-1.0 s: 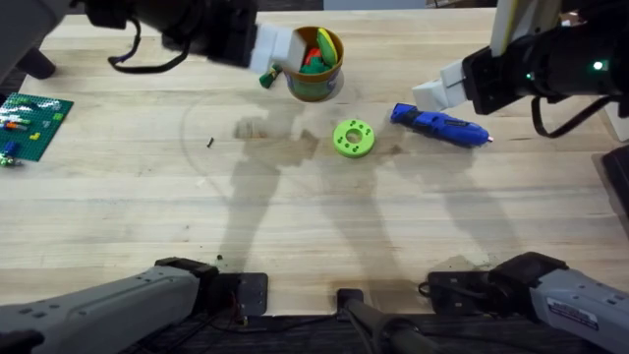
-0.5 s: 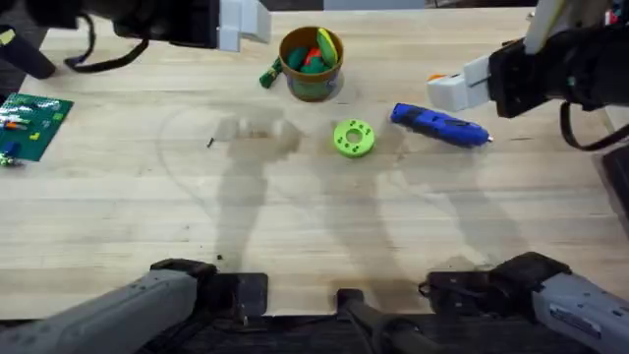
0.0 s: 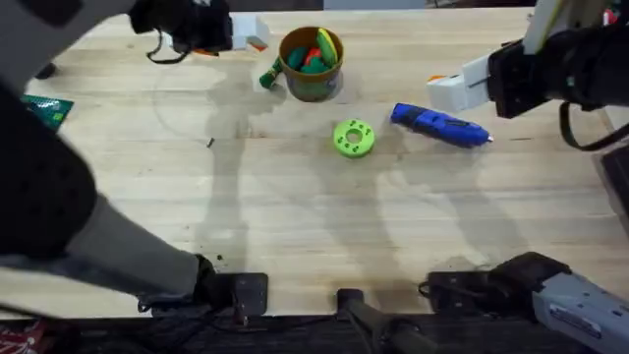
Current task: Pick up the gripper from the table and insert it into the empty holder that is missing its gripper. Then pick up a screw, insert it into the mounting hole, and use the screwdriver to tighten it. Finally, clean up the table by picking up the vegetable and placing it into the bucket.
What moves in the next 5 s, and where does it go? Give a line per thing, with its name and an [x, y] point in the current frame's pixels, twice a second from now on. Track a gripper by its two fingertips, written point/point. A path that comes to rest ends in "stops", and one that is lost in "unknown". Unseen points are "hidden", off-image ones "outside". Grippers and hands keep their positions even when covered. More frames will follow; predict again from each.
green toy vegetable bundle: [272, 73] [272, 73] [274, 73] [275, 73] [294, 21] [335, 38] [332, 50] stops
brown bucket of toy vegetables: [312, 64] [312, 64] [324, 63] [336, 63] stops
left gripper: [263, 50]/[216, 55] [278, 67]/[236, 71] [279, 69]/[253, 71] [279, 72]/[269, 71] [298, 24]/[288, 20] [339, 44]/[329, 40] [341, 50]/[299, 35] [316, 72]/[250, 43] [309, 81]/[237, 49] [309, 84]/[237, 51] [303, 90]/[233, 60]
right gripper: [430, 78]/[503, 46] [430, 78]/[503, 46] [430, 78]/[503, 46] [430, 78]/[503, 46] [430, 78]/[503, 46] [430, 78]/[503, 46] [433, 77]/[506, 45] [456, 67]/[537, 34] [461, 65]/[544, 31] [460, 66]/[543, 33] [462, 71]/[544, 39]

